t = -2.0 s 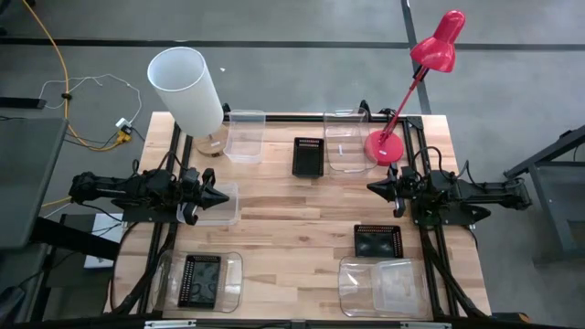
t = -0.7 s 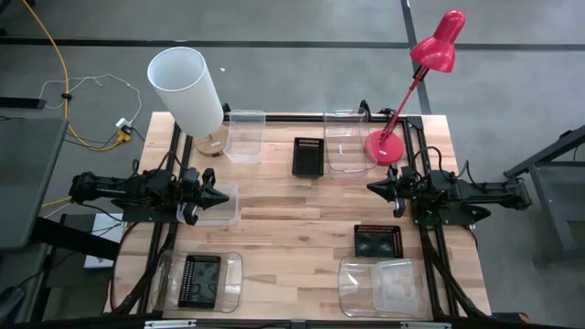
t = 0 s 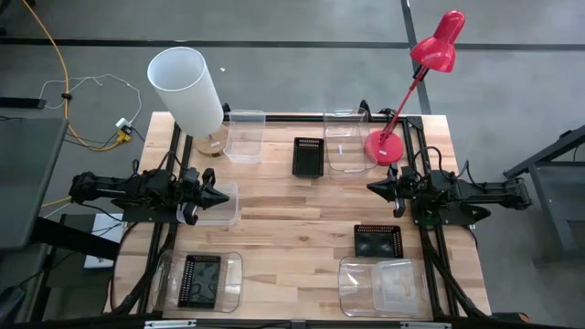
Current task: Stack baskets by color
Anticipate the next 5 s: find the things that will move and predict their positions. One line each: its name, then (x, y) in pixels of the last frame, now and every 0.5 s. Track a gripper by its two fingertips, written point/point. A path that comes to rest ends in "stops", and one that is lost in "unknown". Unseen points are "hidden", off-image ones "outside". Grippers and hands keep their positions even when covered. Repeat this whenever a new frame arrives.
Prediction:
robot's left gripper: (228, 200)/(228, 200) (228, 200)/(228, 200) (228, 200)/(228, 200) (228, 200)/(228, 200) (228, 200)/(228, 200) (228, 200)/(228, 200) (228, 200)/(228, 200) (228, 200)/(228, 200) (228, 200)/(228, 200) (228, 192)/(228, 192) (230, 169)/(230, 171)
robot's right gripper: (367, 187)/(367, 187) (367, 187)/(367, 187) (367, 187)/(367, 187) (367, 187)/(367, 187) (367, 187)/(367, 187) (367, 187)/(367, 187) (367, 187)/(367, 187) (367, 187)/(367, 187) (392, 155)/(392, 155) (375, 140)/(375, 140) (353, 146)/(353, 146)

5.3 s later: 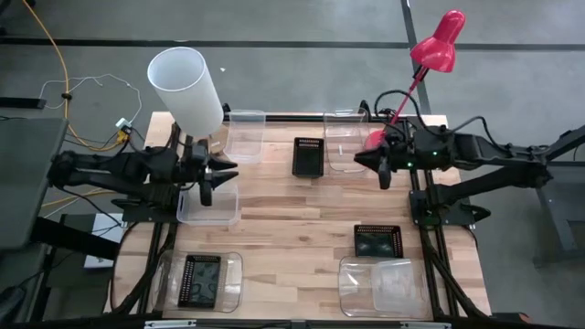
black basket: (378, 241) (378, 241) (378, 241) (376, 241) (372, 239) (342, 193) (312, 147) (310, 149) (308, 150) (306, 151) (302, 152)
robot's right gripper: (354, 160)/(355, 158) (376, 225)/(379, 214) (376, 233)/(378, 222) (376, 232)/(377, 221) (374, 228)/(374, 227) (341, 199)/(341, 199) (323, 149)/(323, 149) (316, 148)/(316, 148) (318, 151)/(318, 151) (320, 151)/(320, 151) (314, 153)/(314, 153)

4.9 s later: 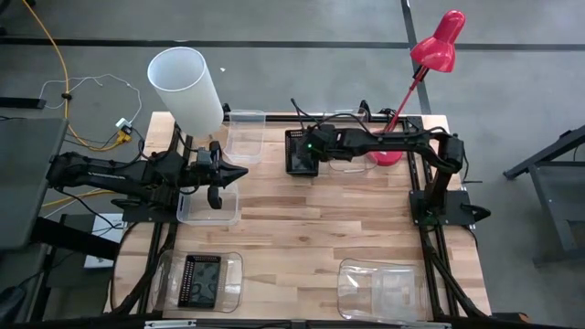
robot's left gripper: (248, 171)/(248, 171) (248, 171)/(248, 171) (248, 171)/(248, 171) (248, 170)/(248, 170) (248, 169)/(248, 170) (248, 169)/(248, 170) (248, 169)/(249, 173) (247, 165)/(243, 180) (212, 229)/(215, 242) (184, 267)/(199, 275) (183, 270)/(199, 276)
robot's right gripper: (314, 152)/(314, 152) (313, 153)/(315, 153) (307, 147)/(318, 146) (334, 179)/(342, 170) (332, 171)/(334, 162) (332, 179)/(332, 175) (332, 182)/(332, 182) stops

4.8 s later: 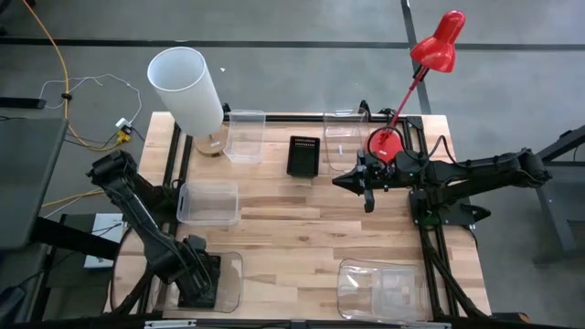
black basket: (200, 281) (200, 281) (200, 281) (200, 281) (201, 281) (198, 283) (199, 268) (256, 206) (288, 175) (303, 160) (302, 160)
robot's left gripper: (183, 270)/(198, 277) (179, 266)/(195, 271) (180, 266)/(194, 270) (183, 266)/(192, 269) (183, 268)/(192, 271) (188, 267)/(189, 267) (192, 250)/(192, 250) (246, 186)/(246, 186) (294, 148)/(294, 148) stops
robot's right gripper: (332, 182)/(332, 182) (332, 182)/(332, 182) (332, 182)/(332, 182) (332, 182)/(332, 182) (332, 182)/(332, 182) (332, 181)/(332, 181) (332, 181)/(332, 181) (333, 171)/(333, 171) (336, 155)/(336, 155) stops

